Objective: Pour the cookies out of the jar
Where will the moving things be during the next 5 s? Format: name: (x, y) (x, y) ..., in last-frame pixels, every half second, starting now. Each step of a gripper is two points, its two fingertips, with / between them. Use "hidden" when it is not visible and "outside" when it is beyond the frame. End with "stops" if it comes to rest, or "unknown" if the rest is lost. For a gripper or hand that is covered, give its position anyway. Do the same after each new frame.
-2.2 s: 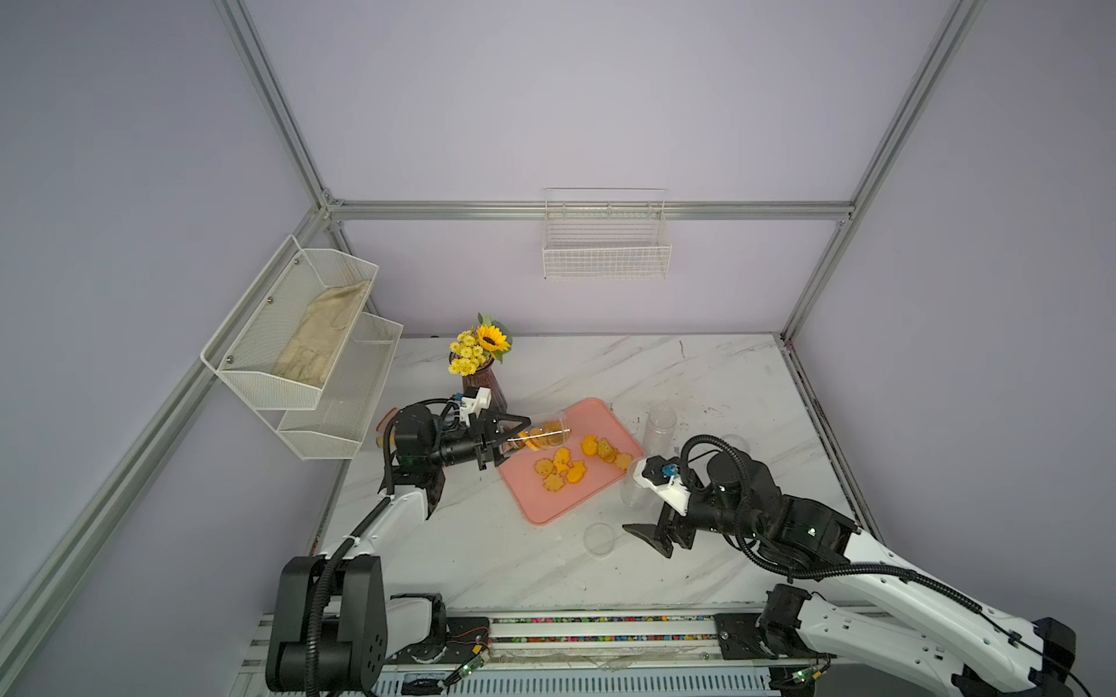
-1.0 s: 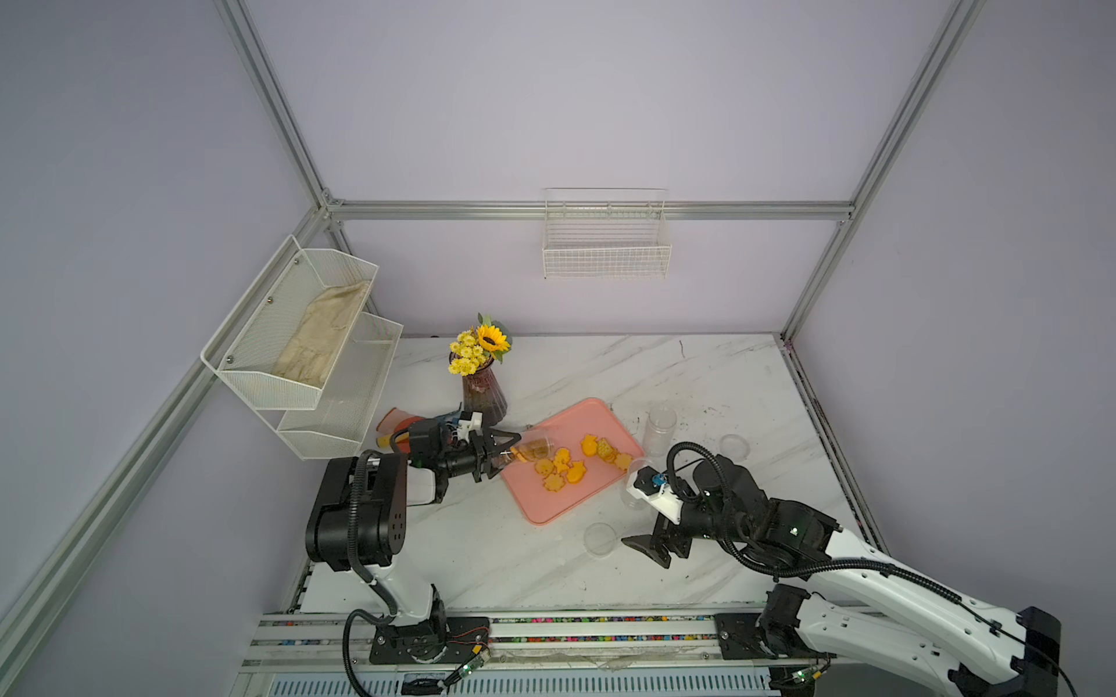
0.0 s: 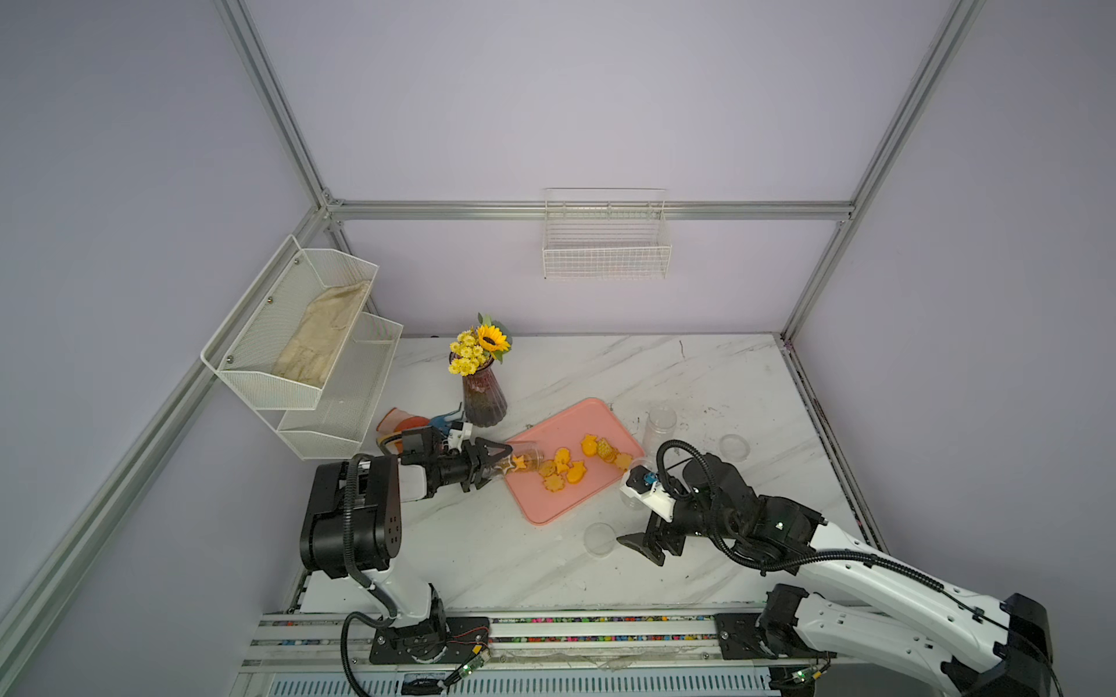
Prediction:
robot's right gripper: (619, 538)/(635, 492) (620, 530)/(641, 486) (588, 467)/(627, 447) (585, 463)/(624, 465) (582, 469)/(619, 478) stops

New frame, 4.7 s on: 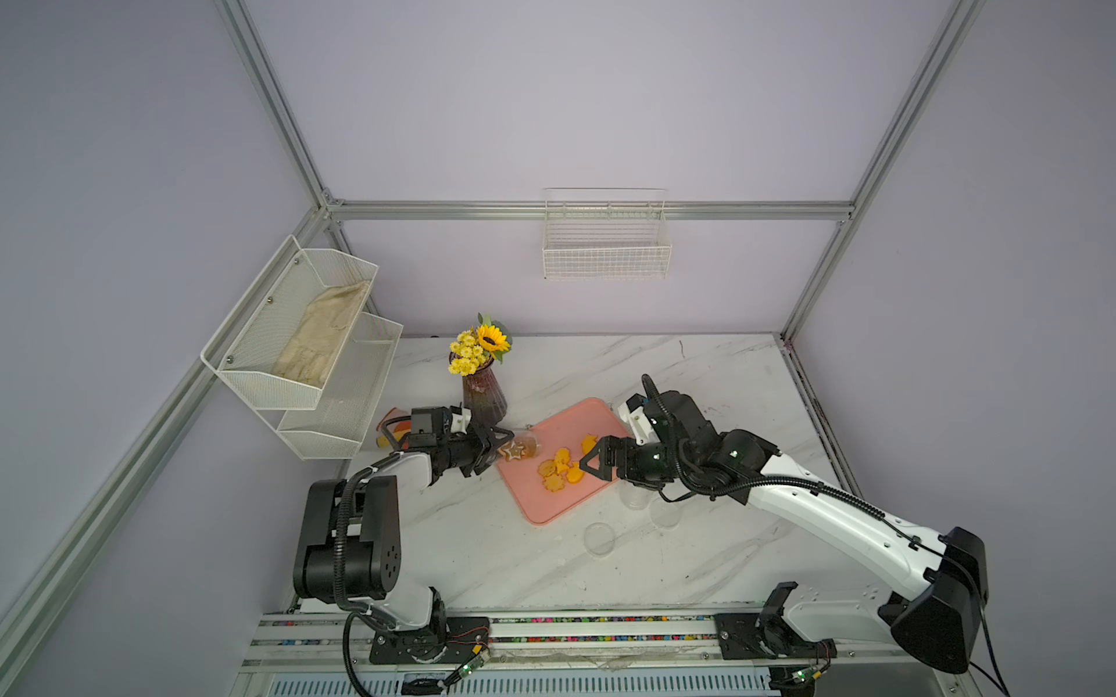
clear plastic jar: (511, 444) (513, 448) (513, 443) (514, 446) (513, 446) (515, 447) (514, 444) (513, 444) (508, 451) (499, 447) (494, 412)
star-shaped iced cookie: (513, 451) (514, 455) (514, 450) (518, 455) (519, 454) (525, 454) (529, 450) (532, 450) (533, 459) stops
robot's left gripper: (502, 453)/(512, 436) (503, 456)/(514, 440) (502, 452)/(513, 435) (503, 456)/(515, 439) (501, 457)/(515, 441) (500, 455)/(513, 439) (499, 456)/(514, 441) (501, 457)/(515, 441) (493, 467)/(510, 452) (483, 460)/(501, 444) (480, 416)/(497, 401)
robot's right gripper: (581, 464)/(616, 473) (580, 462)/(615, 471) (580, 464)/(615, 473) (581, 465)/(616, 474) (581, 465)/(616, 474) (581, 465)/(616, 474) (581, 466)/(615, 475) (583, 468)/(618, 477) (581, 470)/(616, 479) (579, 471)/(614, 480) (581, 437)/(615, 444)

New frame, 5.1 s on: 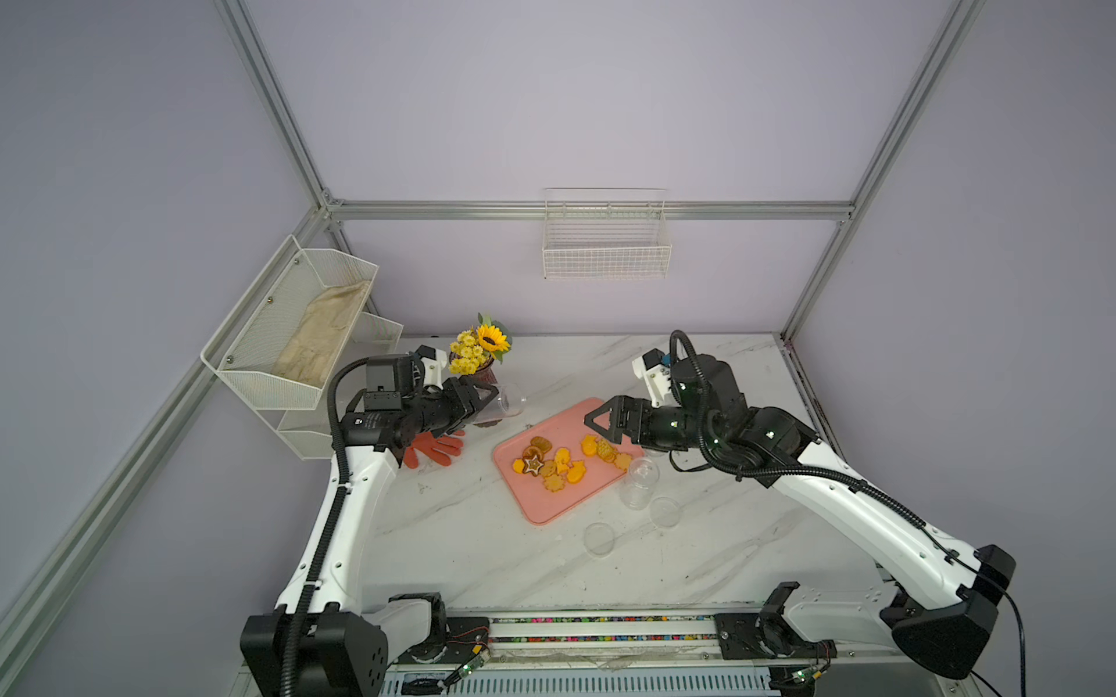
clear plastic jar: (493, 404) (499, 371) (514, 342) (530, 346) (539, 356) (545, 359) (550, 361) (551, 363) (551, 364) (545, 367) (544, 374)
robot's left gripper: (479, 406)/(496, 392) (483, 373)/(495, 356) (501, 343)/(500, 323) (523, 352)/(517, 332) (533, 361)/(527, 342) (538, 363)/(533, 344) (542, 364)/(537, 345) (543, 366)/(539, 347) (545, 366)/(541, 347) (545, 368)/(541, 346) (540, 373)/(537, 338)
robot's right gripper: (586, 420)/(620, 428) (615, 359)/(643, 375) (621, 334)/(638, 357) (613, 323)/(616, 358) (615, 318)/(613, 357) (595, 324)/(593, 363) (568, 340)/(571, 376) (563, 346)/(567, 381) (558, 355)/(562, 383) (557, 356)/(560, 382) (554, 368)/(558, 391)

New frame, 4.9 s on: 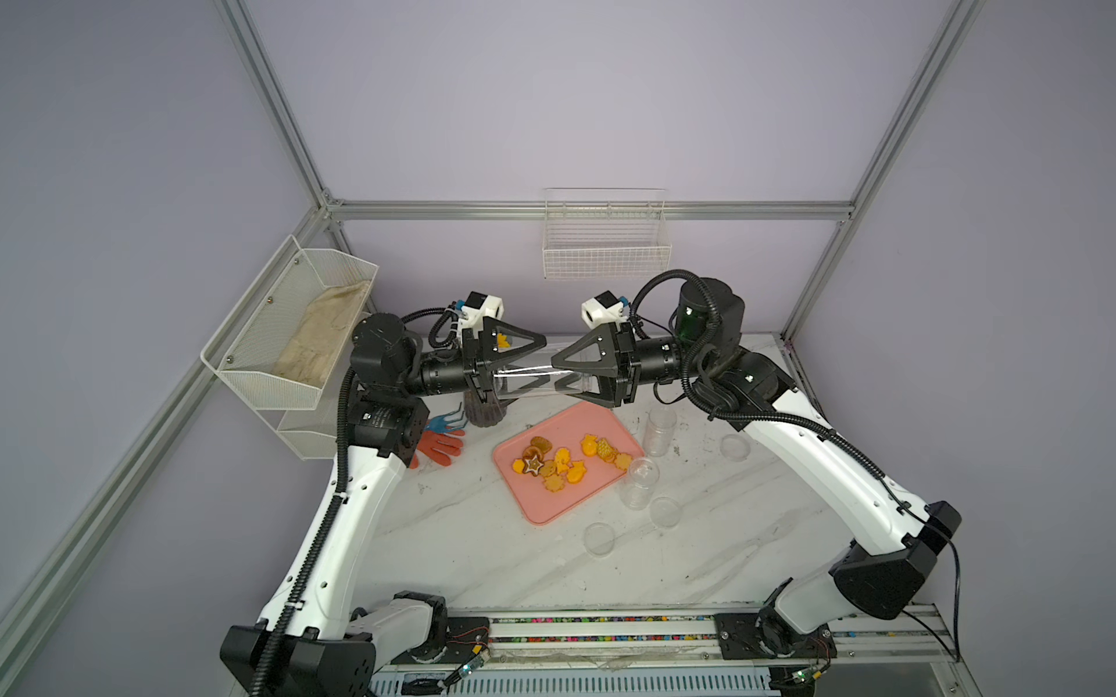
clear plastic jar: (541, 371) (556, 383) (574, 448) (567, 495) (569, 510) (570, 520) stops
robot's left gripper: (547, 375)/(543, 340) (478, 380)/(489, 344) (457, 409)/(482, 376) (454, 420)/(481, 388) (452, 434)/(482, 404) stops
robot's right gripper: (553, 364)/(556, 388) (572, 377)/(577, 398) (576, 438)/(597, 444) (563, 503)/(589, 491) (553, 538)/(578, 519) (557, 532)/(581, 513) (559, 534)/(583, 514) (556, 538)/(586, 513) (553, 541)/(589, 510) (549, 533)/(586, 502) (528, 505)/(569, 474)

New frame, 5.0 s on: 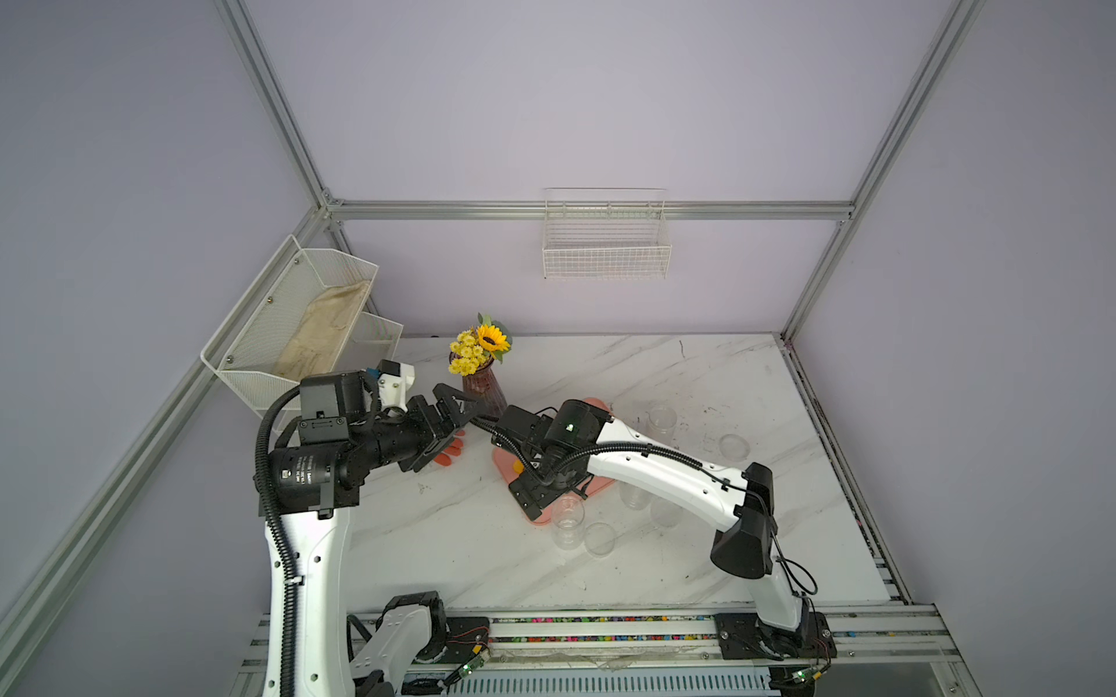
robot's left gripper: (453, 435)/(483, 402) (449, 423)/(478, 391) (446, 418)/(475, 385) (420, 424)/(455, 390) (391, 447)/(434, 415) (369, 473)/(414, 442) (365, 484)/(410, 453) (371, 490)/(417, 461) (372, 483)/(418, 455) (377, 469)/(421, 444) (385, 462)/(427, 440)
robot's right gripper: (528, 505)/(569, 474) (536, 485)/(578, 454) (592, 406)/(640, 389) (663, 365)/(714, 359) (707, 356)/(761, 357) (720, 375)/(774, 378) (730, 395)/(780, 403) (722, 418)/(768, 422) (714, 420)/(757, 424) stops

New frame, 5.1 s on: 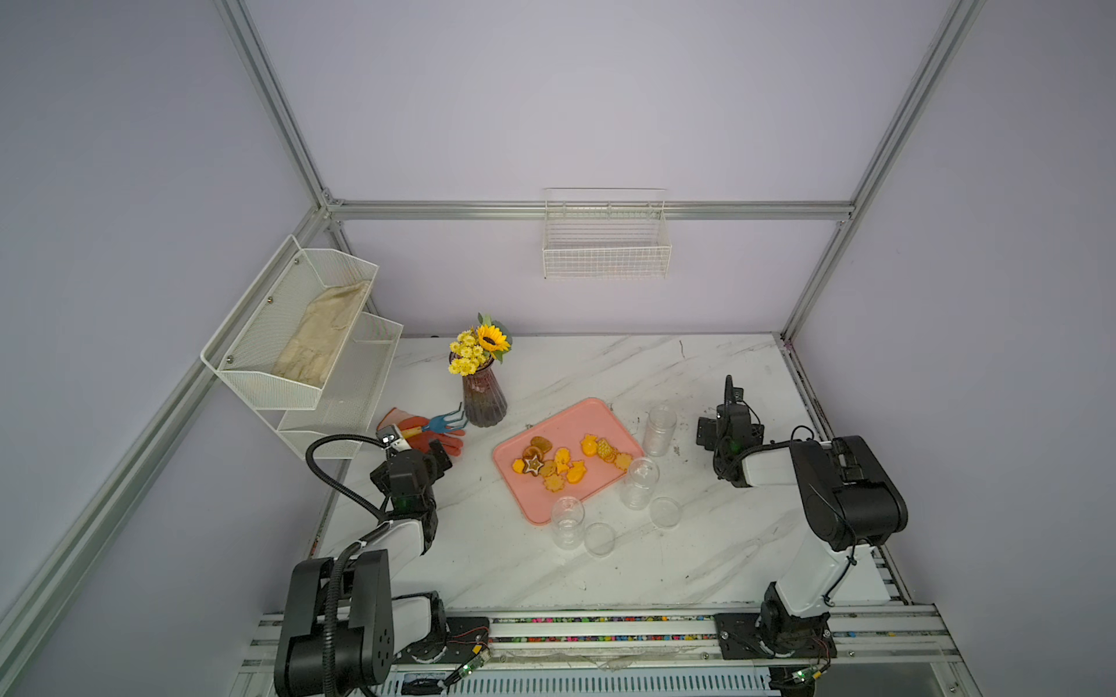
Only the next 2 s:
robot's left gripper: (387, 462)/(430, 441) (397, 450)/(441, 434) (407, 442)/(451, 432) (416, 440)/(460, 433) (420, 441)/(463, 436)

